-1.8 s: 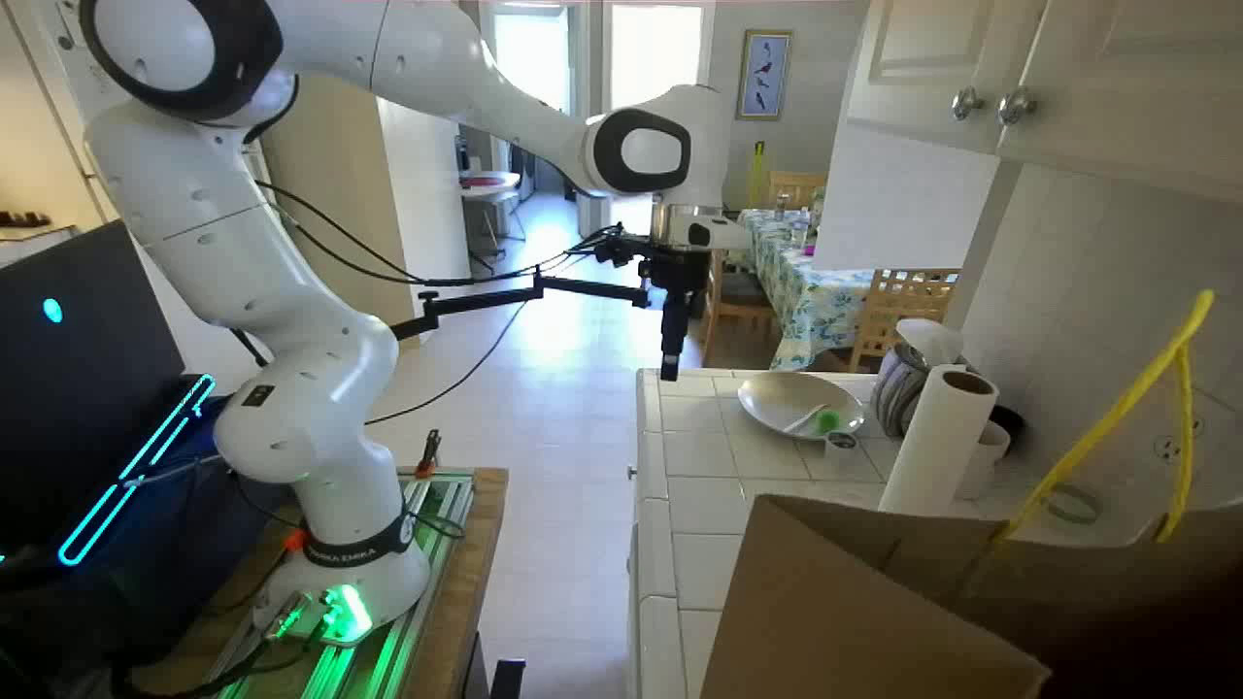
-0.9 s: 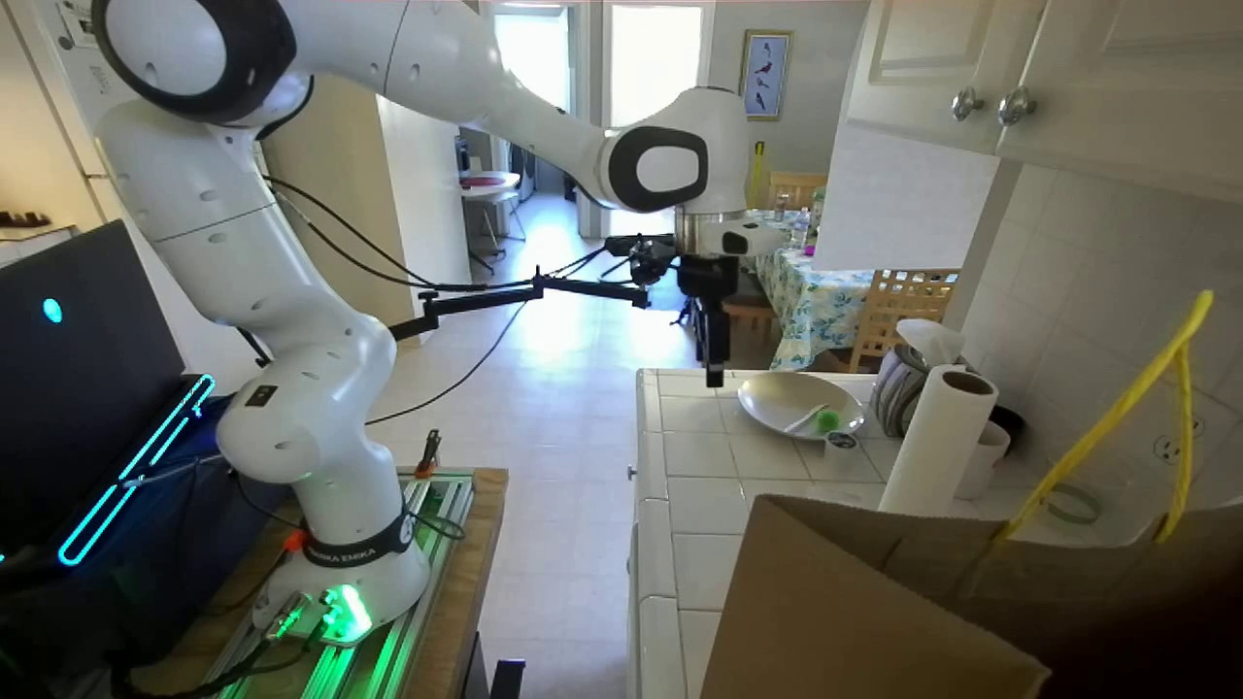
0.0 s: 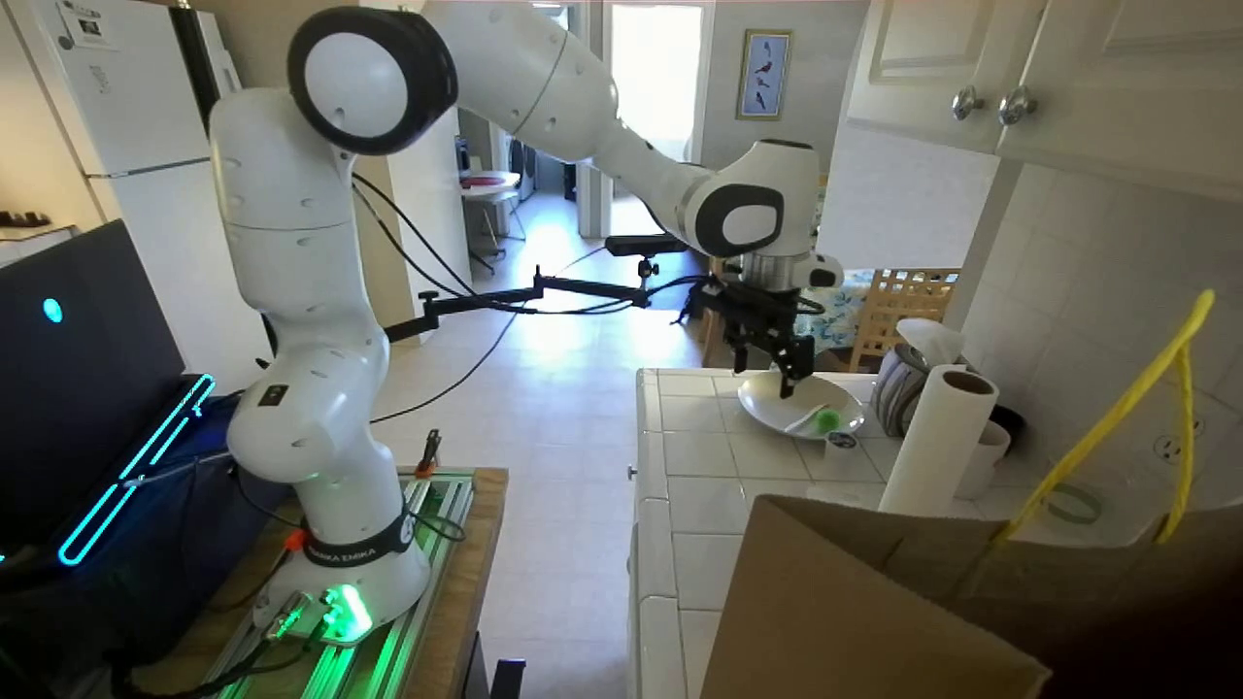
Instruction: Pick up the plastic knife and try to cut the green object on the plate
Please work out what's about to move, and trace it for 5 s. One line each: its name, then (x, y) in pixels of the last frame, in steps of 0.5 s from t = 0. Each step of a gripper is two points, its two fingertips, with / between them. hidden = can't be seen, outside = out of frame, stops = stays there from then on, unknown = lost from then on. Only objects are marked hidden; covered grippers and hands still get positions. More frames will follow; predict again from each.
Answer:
gripper: (784, 396)/(742, 373) (806, 408)/(761, 386) (810, 412)/(764, 389) (814, 410)/(768, 388) (822, 417)/(780, 389) (822, 425)/(785, 391) (816, 428)/(780, 393) (811, 430)/(776, 395) (805, 427)/(779, 400) stops

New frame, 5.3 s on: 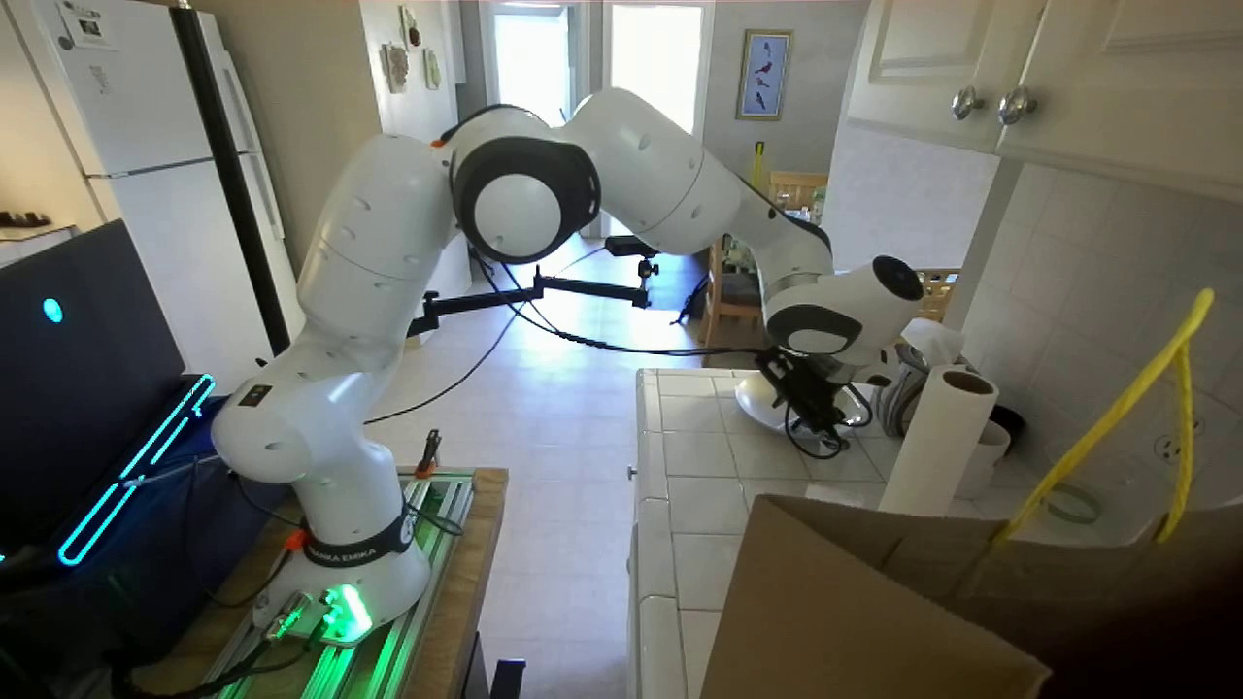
white plastic knife: (802, 417) (799, 417) (800, 410) (804, 397) (809, 384) (808, 387) (805, 397) stops
gripper: (794, 429)/(776, 408) (788, 427)/(778, 415) (781, 423)/(780, 421) (782, 407)/(780, 406) (799, 382)/(796, 382) (809, 388)/(807, 388) (794, 403)/(792, 403) (794, 408)/(792, 408) (794, 416)/(792, 416) (800, 413)/(798, 413) (800, 407)/(798, 407)

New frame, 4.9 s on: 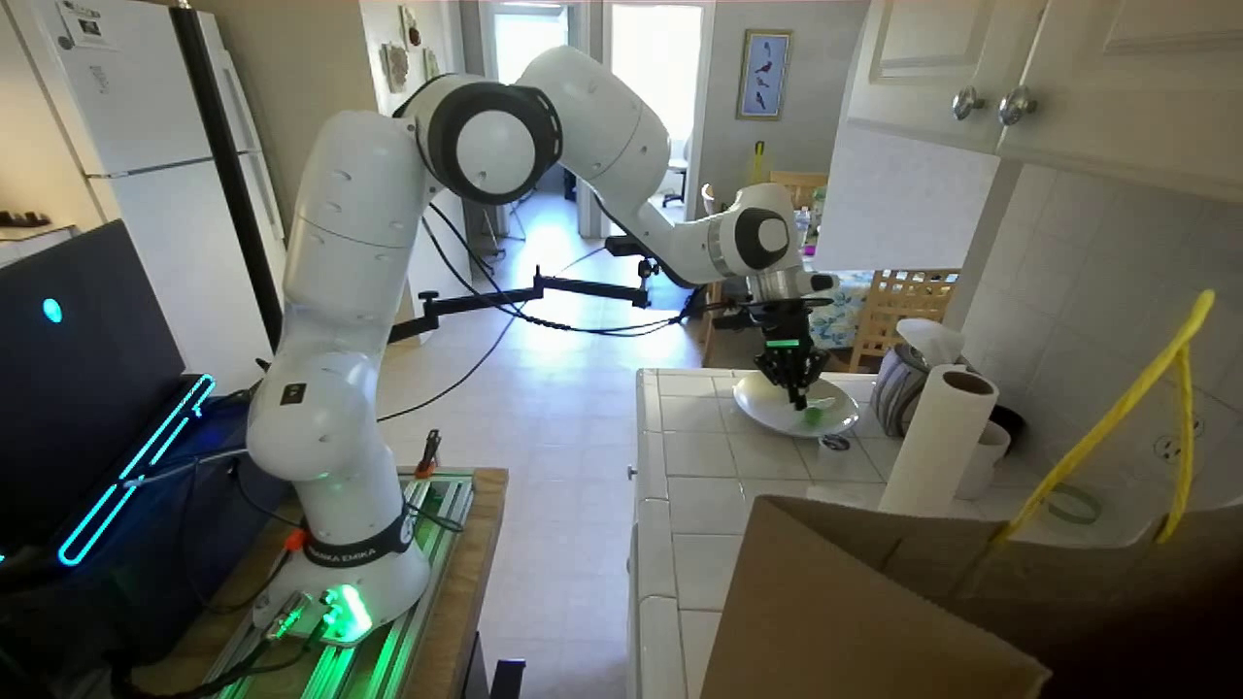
white plastic knife: (808, 404) (796, 394) (789, 398) (787, 402) (792, 404) (807, 402) (807, 399) (789, 398) (767, 410) (762, 417) (771, 408)
small green object: (812, 414) (812, 411) (812, 410) (812, 412) (818, 410) (829, 411) (826, 408) (814, 406) (808, 408) (779, 386) (781, 404)
gripper: (801, 408)/(799, 408) (791, 393)/(789, 393) (779, 399)/(777, 399) (776, 403)/(774, 403) (783, 405)/(781, 405) (799, 405)/(798, 405) (798, 403)/(797, 403) (782, 398)/(780, 398) (760, 414)/(758, 414) (754, 419)/(752, 419) (760, 410)/(758, 410)

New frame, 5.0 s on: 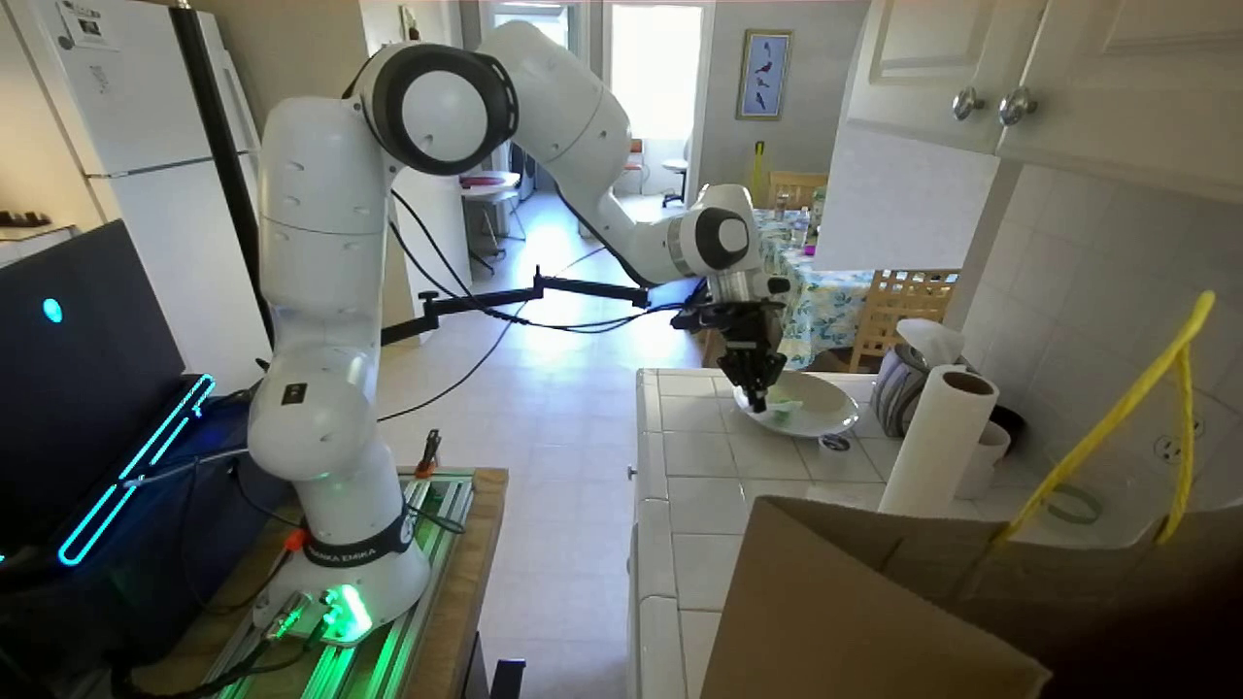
white plastic knife: (771, 408) (793, 395) (801, 397) (805, 413) (798, 400) (794, 400) (792, 402) (791, 404) (790, 417) stops
gripper: (760, 410)/(758, 410) (781, 399)/(779, 399) (786, 402)/(785, 401) (783, 422)/(781, 421) (775, 407)/(774, 406) (770, 410)/(769, 408) (767, 414)/(765, 412) (764, 414)/(763, 412) (770, 424)/(761, 413) (795, 424)/(765, 402) (779, 367)/(747, 356)

